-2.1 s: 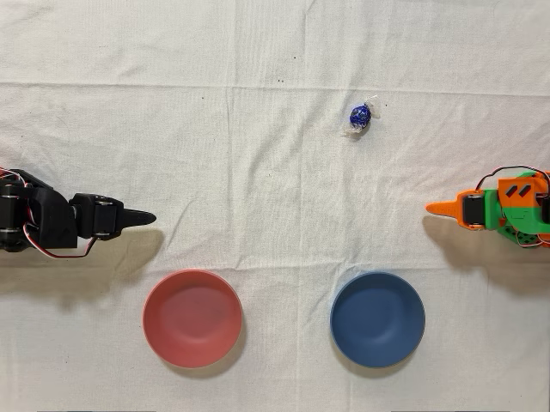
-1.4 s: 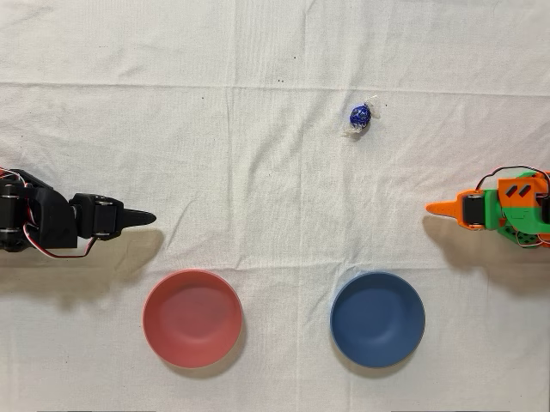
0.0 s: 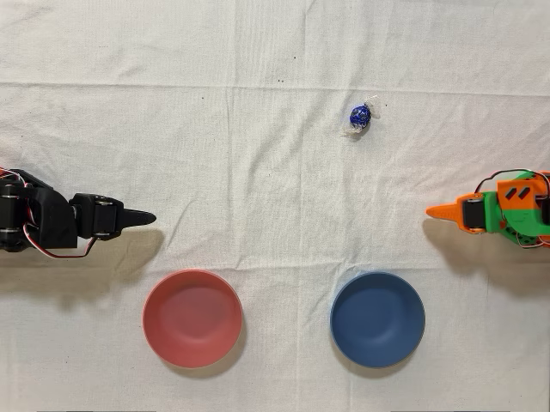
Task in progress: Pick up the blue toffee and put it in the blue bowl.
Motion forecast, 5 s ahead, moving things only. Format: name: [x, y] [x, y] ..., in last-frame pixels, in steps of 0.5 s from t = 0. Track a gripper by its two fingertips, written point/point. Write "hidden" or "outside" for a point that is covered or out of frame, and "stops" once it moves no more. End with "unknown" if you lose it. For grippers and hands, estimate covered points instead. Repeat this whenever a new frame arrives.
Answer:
blue wrapped toffee: [360, 117] [360, 117] [360, 117] [360, 117] [360, 117] [360, 117] [360, 117] [360, 117] [361, 116] [361, 116] [361, 149]
gripper: [426, 212]/[426, 212] [425, 208]/[425, 208] [418, 176]/[417, 176] [409, 118]/[407, 115] [406, 98]/[390, 79] [387, 123]/[363, 105] [372, 124]/[349, 108] [368, 124]/[345, 108] [365, 122]/[351, 113] [370, 115]/[357, 107] [365, 136]/[351, 130]

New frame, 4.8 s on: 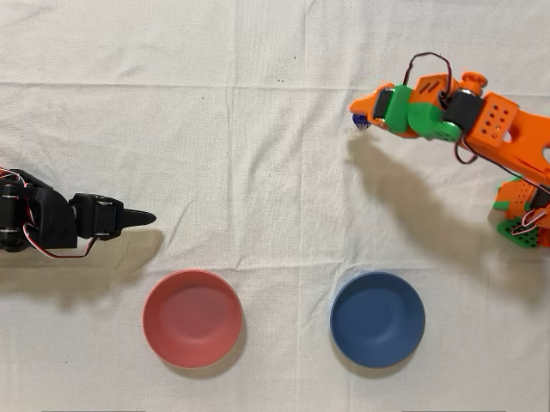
blue wrapped toffee: [362, 116] [359, 198] [359, 270] [367, 297] [374, 323] [357, 328] [352, 329] stops
gripper: [367, 119]/[353, 112] [358, 183]/[344, 182] [356, 275]/[344, 286] [373, 332]/[364, 348] [379, 325]/[369, 339] [380, 323]/[356, 357] [381, 307]/[373, 316] [393, 235]/[393, 235] [411, 193]/[411, 193] stops

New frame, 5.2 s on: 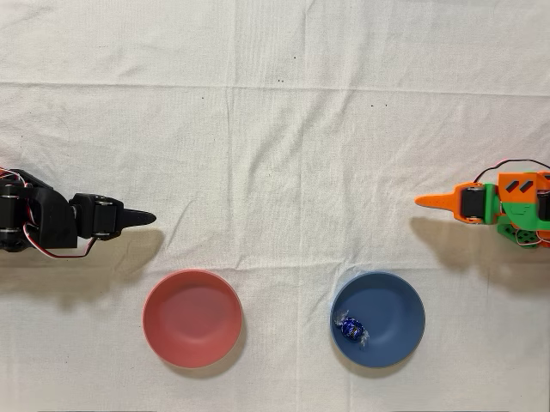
gripper: [414, 202]/[414, 202] [426, 202]/[426, 202] stops

